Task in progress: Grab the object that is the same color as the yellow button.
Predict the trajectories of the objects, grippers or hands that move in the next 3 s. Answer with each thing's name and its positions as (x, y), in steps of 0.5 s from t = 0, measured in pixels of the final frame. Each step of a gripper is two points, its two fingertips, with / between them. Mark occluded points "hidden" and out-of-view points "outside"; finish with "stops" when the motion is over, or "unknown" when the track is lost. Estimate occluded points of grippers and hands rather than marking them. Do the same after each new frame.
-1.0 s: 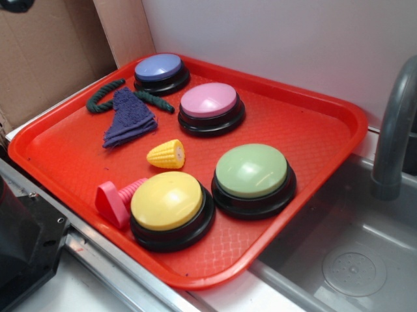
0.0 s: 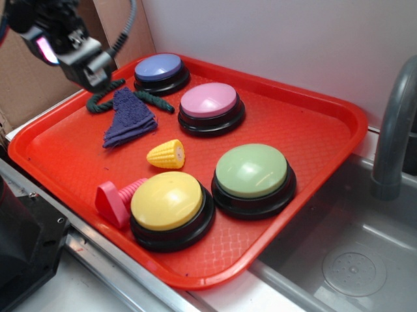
yellow toy corn piece: (167, 155) (167, 155) (167, 155) (161, 153) (155, 151) (142, 99) (134, 67)
robot's right gripper: (66, 65)/(99, 83) (125, 102)/(153, 124) (151, 135)/(178, 159) (152, 151)/(179, 173) (155, 151)/(178, 167) (144, 124)/(169, 138) (113, 38)/(144, 44)

